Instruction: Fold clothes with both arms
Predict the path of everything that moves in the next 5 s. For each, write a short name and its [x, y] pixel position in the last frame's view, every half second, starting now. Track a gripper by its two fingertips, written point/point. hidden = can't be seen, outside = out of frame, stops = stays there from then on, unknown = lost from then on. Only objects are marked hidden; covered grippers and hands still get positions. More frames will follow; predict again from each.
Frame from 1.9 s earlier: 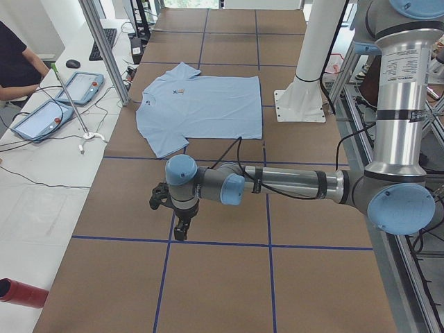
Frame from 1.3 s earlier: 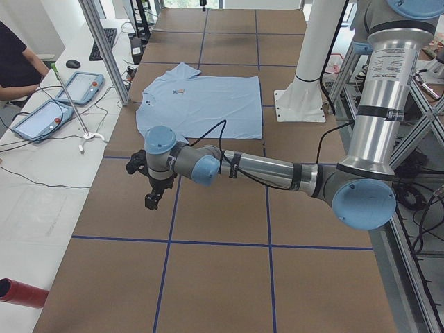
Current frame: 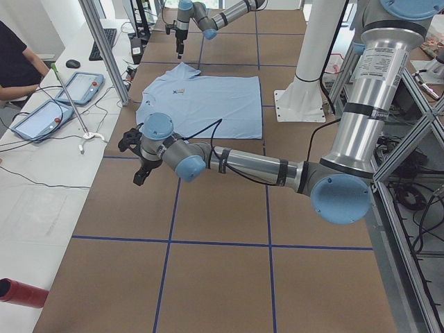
robot's left gripper: [141, 182]/[155, 164] [142, 182]/[155, 164] [143, 182]/[155, 164] [143, 183]/[156, 165] [143, 183]/[156, 165] [145, 182]/[158, 164] [145, 181]/[158, 163] [140, 177]/[152, 159] [142, 157]/[149, 141] [148, 153]/[153, 139] [156, 159]/[160, 144]
robot's right gripper: [180, 59]/[178, 53] [182, 64]/[181, 58] [185, 67]/[184, 62] [185, 67]/[184, 64] [183, 66]/[183, 66] [182, 72]/[182, 72] [169, 84]/[169, 84] [167, 86]/[166, 80] [176, 75]/[177, 66] [183, 61]/[185, 54] [184, 60]/[185, 52]

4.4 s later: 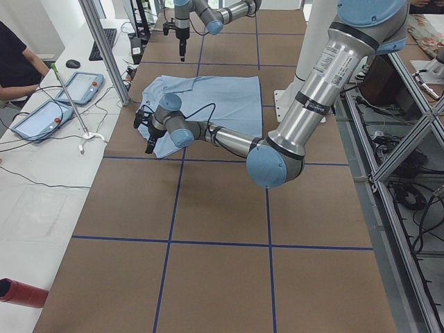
robot's left gripper: [147, 152]/[152, 137] [156, 158]/[159, 144] [155, 160]/[158, 146] [155, 160]/[158, 148] [156, 159]/[159, 150] [158, 152]/[158, 151] [163, 132]/[163, 132] [171, 112]/[171, 111] [169, 108]/[169, 108] [166, 107]/[166, 107] [165, 105]/[165, 104]

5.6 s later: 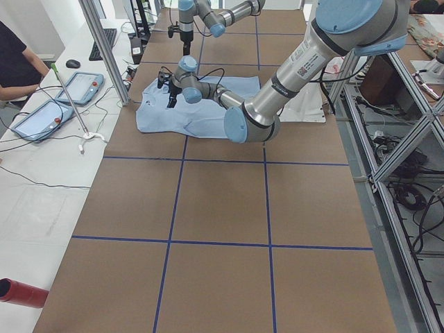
robot's left gripper: [169, 107]/[170, 94] [185, 111]/[186, 97] [199, 107]/[200, 92] [200, 106]/[202, 91] [200, 105]/[202, 91] [200, 105]/[202, 90] [200, 105]/[202, 90] [200, 105]/[202, 91] [217, 121]/[216, 106] [255, 132]/[250, 120] [262, 140]/[256, 129]
robot's right gripper: [187, 63]/[189, 55] [209, 69]/[211, 62] [239, 74]/[239, 68] [250, 79]/[249, 72] [254, 81]/[253, 74] [256, 82]/[255, 76] [257, 82]/[256, 79] [257, 80]/[256, 80] [254, 78]/[254, 78] [252, 75]/[252, 75] [251, 75]/[251, 75]

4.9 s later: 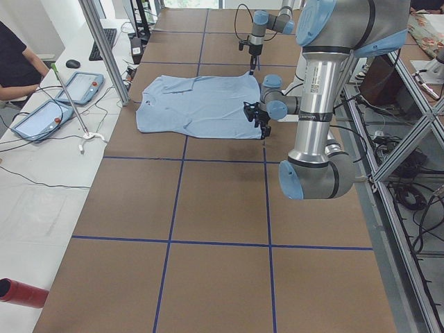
light blue t-shirt: [199, 105] [199, 105] [199, 105] [199, 105] [200, 104] [206, 104] [214, 105] [215, 105] [209, 105] [204, 105] [199, 105]
robot's left gripper: [262, 139]/[256, 128] [261, 141]/[256, 132] [260, 139]/[256, 133] [259, 135]/[258, 134] [260, 128]/[260, 128] [273, 118]/[273, 118] [281, 114]/[281, 114] [264, 113]/[264, 112] [234, 114]/[234, 114] [199, 117]/[199, 117] [180, 125]/[180, 124]
robot's right gripper: [251, 75]/[251, 75] [251, 75]/[251, 75] [250, 75]/[250, 75] [250, 75]/[250, 75] [251, 73]/[251, 73] [268, 66]/[268, 66] [274, 63]/[274, 63] [251, 66]/[251, 66] [227, 62]/[227, 62] [207, 65]/[207, 65] [188, 68]/[188, 68]

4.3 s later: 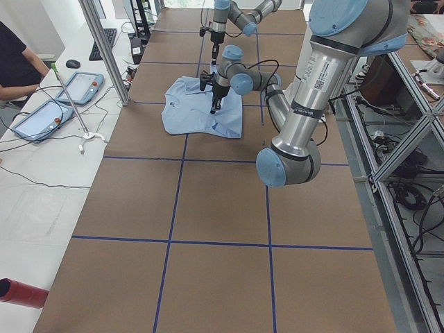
light blue t-shirt: [206, 105] [201, 105] [196, 105] [194, 105] [194, 106] [194, 106] [194, 107] [194, 107] [194, 107] [194, 107] [202, 104]
robot's left gripper: [214, 113]/[214, 113] [186, 123]/[186, 123] [174, 127]/[174, 127] [170, 131]/[170, 130] [168, 129]/[168, 128] [167, 128]/[167, 128] [168, 131]/[168, 120] [169, 128]/[168, 115] [170, 127]/[168, 114] stops
robot's right gripper: [215, 65]/[215, 65] [196, 66]/[196, 66] [182, 69]/[182, 69] [177, 68]/[177, 68] [177, 69]/[177, 69] [177, 70]/[178, 69] [181, 73]/[186, 68] [208, 77]/[211, 72] [217, 79]/[219, 74] [219, 79]/[220, 78] [233, 75]/[233, 75]

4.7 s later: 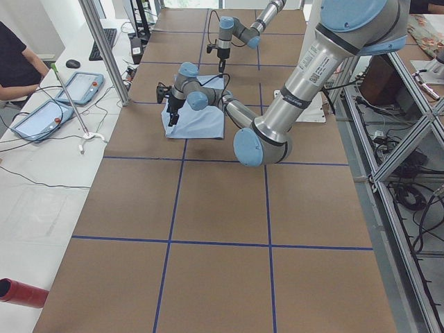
light blue t-shirt: [194, 107] [208, 101] [221, 96] [233, 92] [233, 92] [233, 92] [233, 92] [233, 92] [233, 92] [232, 92] [229, 93]
robot's left gripper: [170, 126]/[169, 113] [171, 123]/[169, 110] [174, 121]/[173, 108] [182, 123]/[181, 110] [216, 124]/[210, 112] [234, 124]/[227, 115] [237, 125]/[230, 117] [239, 126]/[233, 119] [240, 126]/[235, 121] [237, 123]/[237, 123] [224, 125]/[224, 125]
robot's right gripper: [221, 78]/[221, 78] [246, 73]/[246, 73] [278, 72]/[278, 72] [280, 69]/[278, 65] [253, 61]/[253, 58] [246, 58]/[247, 56] stops

